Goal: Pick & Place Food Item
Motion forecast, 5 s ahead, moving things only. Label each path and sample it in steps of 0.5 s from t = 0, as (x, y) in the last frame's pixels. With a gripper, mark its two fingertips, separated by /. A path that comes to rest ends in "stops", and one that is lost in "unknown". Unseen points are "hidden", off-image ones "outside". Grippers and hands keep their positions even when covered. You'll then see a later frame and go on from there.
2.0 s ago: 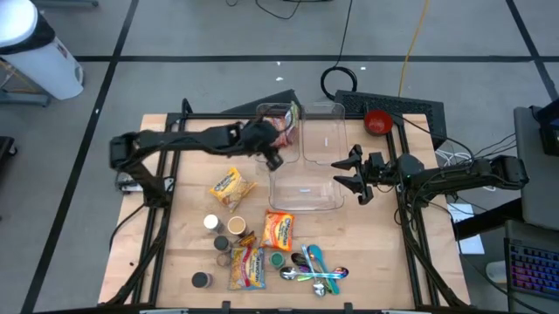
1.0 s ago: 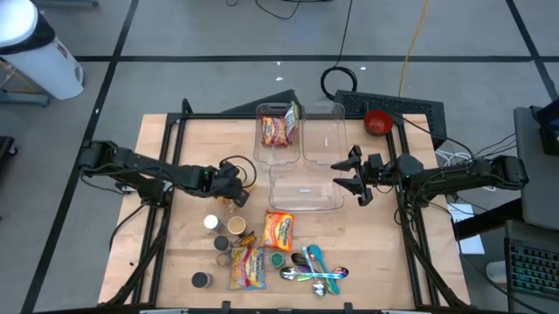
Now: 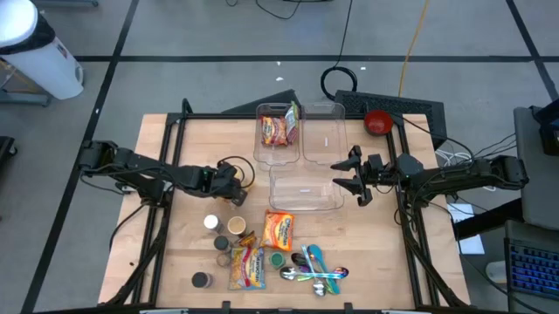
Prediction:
yellow snack bag: (232, 188) (232, 189) (232, 188) (235, 183) (246, 164) (265, 132) (277, 114) (278, 117) stops
robot's left gripper: (235, 183)/(236, 183) (234, 176)/(241, 180) (232, 177)/(241, 182) (237, 179)/(237, 179) (246, 163)/(247, 163) (264, 118)/(265, 118) (276, 108)/(277, 108) (275, 112)/(276, 113) (278, 114)/(279, 114) (276, 113)/(284, 114) (273, 117)/(283, 120)

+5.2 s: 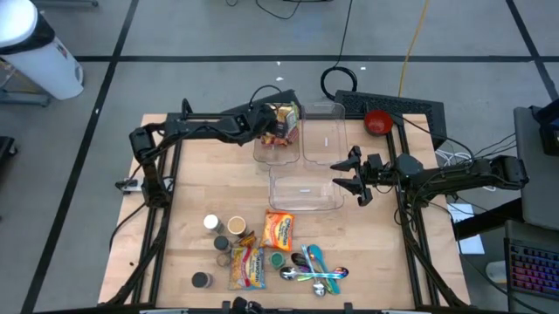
robot's left gripper: (268, 120)/(276, 122) (268, 127)/(273, 128) (274, 122)/(278, 125) (282, 176)/(283, 182) (273, 227)/(271, 233) (274, 212)/(274, 220) (275, 216)/(273, 231) (276, 221)/(274, 233) (277, 222)/(276, 227) (282, 224)/(282, 225) (287, 224)/(287, 224)

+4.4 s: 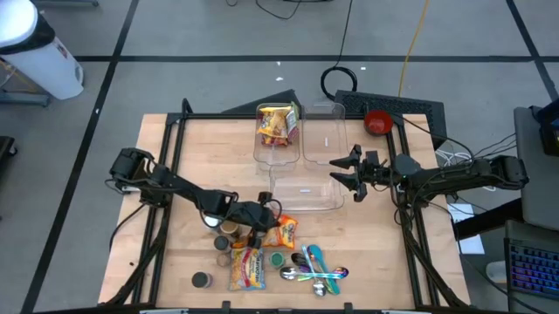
orange ramen packet: (280, 231) (284, 229) (287, 226) (283, 197) (277, 160) (272, 124) (274, 120) (276, 117) (277, 114) stops
robot's left gripper: (281, 224)/(280, 225) (286, 224)/(286, 224) (288, 218)/(288, 219) (283, 190)/(283, 191) (276, 143)/(276, 144) (268, 114)/(268, 114) (271, 107)/(271, 108) (273, 113)/(273, 114) (271, 107)/(272, 108) (274, 102)/(277, 109) (275, 153)/(275, 166)

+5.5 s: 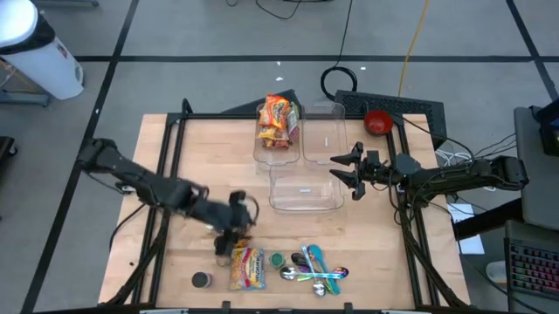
blue and yellow ramen packet: (247, 268) (247, 268) (247, 268) (248, 268) (250, 269) (254, 258) (260, 221) (268, 171) (275, 132) (278, 143) (276, 146)
robot's left gripper: (257, 226)/(254, 239) (253, 257)/(251, 270) (253, 260)/(251, 272) (254, 259)/(253, 272) (254, 265)/(253, 267) (257, 262)/(257, 263) (262, 212)/(262, 212) (268, 138)/(268, 138) (274, 131)/(274, 131) (279, 142)/(279, 142) (278, 150)/(278, 150)

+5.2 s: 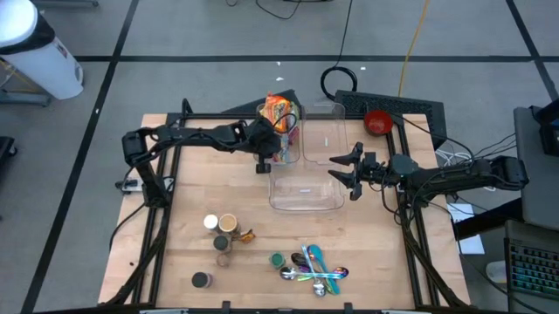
robot's left gripper: (277, 151)/(277, 151) (278, 149)/(278, 150) (278, 140)/(280, 151) (258, 148)/(260, 161) (252, 193)/(252, 205) (234, 209)/(237, 220) (227, 216)/(235, 229) (228, 213)/(235, 228) (225, 206)/(234, 220) stops

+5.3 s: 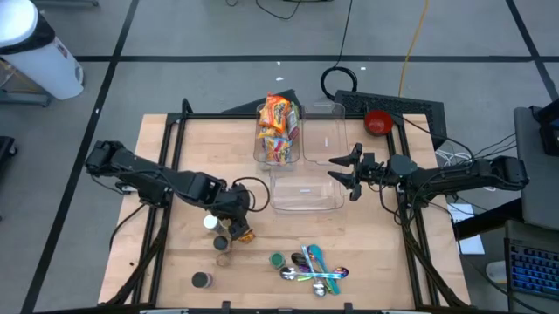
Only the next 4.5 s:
spice jar with tan lid: (230, 225) (230, 225) (230, 225) hidden hidden hidden (235, 220) (254, 203) (273, 187) (285, 177)
robot's left gripper: (236, 210)/(244, 224) (235, 204)/(244, 219) (228, 203)/(234, 221) (226, 207)/(232, 225) (225, 211)/(230, 230) (228, 209)/(232, 227) (228, 203)/(232, 219) (256, 168)/(260, 185) (279, 160)/(282, 177) (288, 167)/(289, 184)
robot's right gripper: (328, 171)/(328, 161) (328, 171)/(328, 161) (328, 171)/(328, 161) (328, 171)/(328, 161) (328, 171)/(328, 161) (328, 171)/(328, 161) (328, 171)/(329, 161) (326, 172)/(327, 161) (300, 185)/(299, 168) (287, 188)/(286, 171)

